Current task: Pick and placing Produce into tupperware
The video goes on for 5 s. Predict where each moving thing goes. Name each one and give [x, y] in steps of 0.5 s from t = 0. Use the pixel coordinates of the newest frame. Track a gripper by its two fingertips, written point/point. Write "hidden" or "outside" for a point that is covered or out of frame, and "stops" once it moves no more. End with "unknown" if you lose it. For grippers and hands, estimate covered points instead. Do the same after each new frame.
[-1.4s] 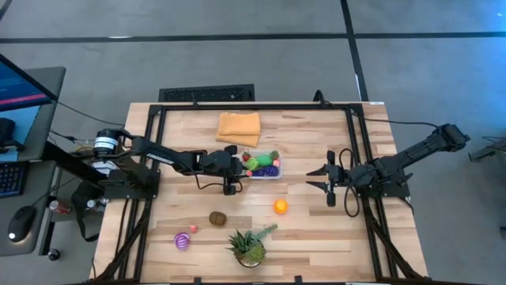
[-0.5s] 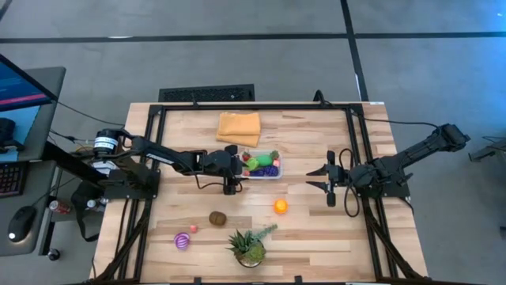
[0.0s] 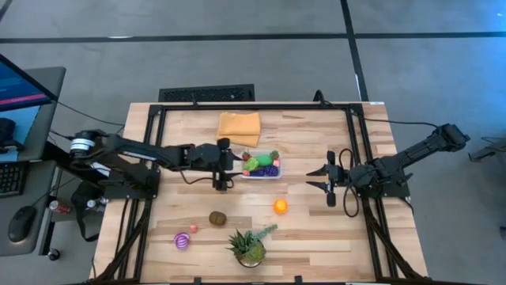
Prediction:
robot's left gripper: [243, 161]/[243, 172] [225, 170]/[225, 182] [220, 177]/[220, 189] [214, 177]/[215, 189] [212, 178]/[214, 190] stops
robot's right gripper: [306, 182]/[306, 175] [303, 191]/[303, 183] [294, 203]/[293, 187] [285, 214]/[283, 196] [278, 217]/[277, 200] [274, 216]/[275, 199] [274, 214]/[274, 200] stops

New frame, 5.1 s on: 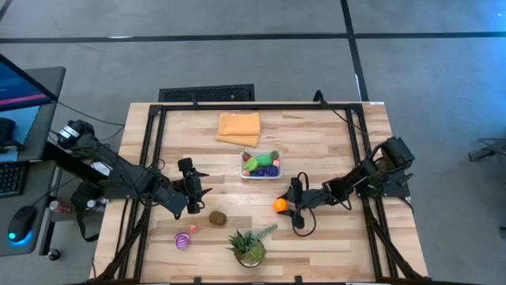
orange: [281, 206] [280, 202] [279, 199] [277, 185] [277, 165] [270, 164] [265, 162] stops
robot's right gripper: [277, 212]/[277, 200] [277, 212]/[277, 200] [276, 210]/[275, 198] [274, 189]/[274, 176] [272, 168]/[275, 156] [267, 170]/[270, 157] [259, 168]/[262, 156] [261, 168]/[264, 156] [261, 170]/[265, 155] stops

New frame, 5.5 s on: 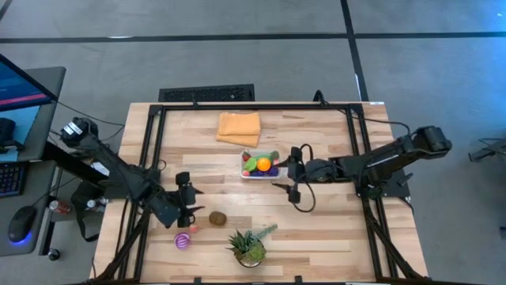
robot's left gripper: [204, 195]/[204, 206] [192, 217]/[190, 229] [185, 234]/[185, 245] [185, 238]/[185, 246] [183, 234]/[182, 239] [185, 224]/[184, 229] [191, 244]/[189, 249] [205, 273]/[203, 279] [208, 237]/[208, 241] [203, 222]/[203, 222] [189, 222]/[191, 227]
robot's right gripper: [272, 183]/[273, 167] [276, 197]/[276, 180] [277, 200]/[276, 183] stops

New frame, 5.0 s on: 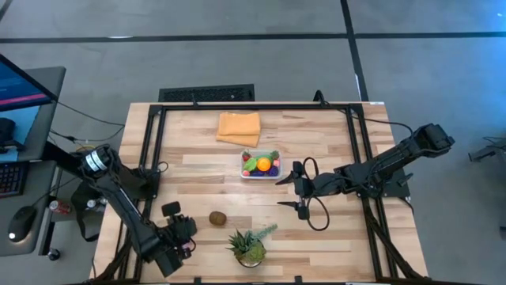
purple striped onion: [182, 240] [182, 240] [182, 240] [182, 240] [182, 240] [182, 239] [182, 238] [181, 237] [181, 236] hidden [199, 198]
robot's left gripper: [189, 222]/[191, 227] [179, 225]/[184, 239] [180, 228]/[186, 245] [175, 228]/[184, 246] [177, 230]/[185, 248] [179, 230]/[186, 248] [179, 230]/[185, 245] [179, 232]/[184, 244] [180, 234]/[184, 245] [181, 223]/[185, 235] [195, 201]/[199, 213]

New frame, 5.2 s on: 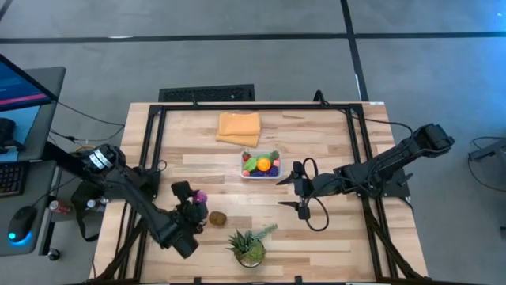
purple striped onion: [199, 198] [209, 177] [226, 165] [238, 159] hidden hidden [249, 166] stops
robot's left gripper: [198, 192]/[202, 203] [208, 169]/[211, 180] [224, 159]/[226, 169] [242, 150]/[243, 162] [250, 154]/[250, 166] [252, 160]/[251, 171] [254, 163]/[253, 174] [253, 164]/[252, 175] [251, 162]/[251, 173] [250, 160]/[250, 175] [246, 156]/[246, 171]

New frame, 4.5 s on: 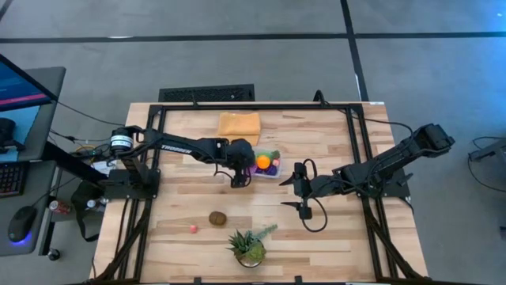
robot's left gripper: [250, 160]/[250, 175] [246, 156]/[246, 171] [239, 153]/[240, 169] [232, 160]/[232, 177] [208, 186]/[208, 204] [209, 197]/[209, 214] [213, 201]/[212, 218] [220, 207]/[218, 224] [223, 209]/[221, 225] [222, 211]/[221, 222] [225, 206]/[224, 219]

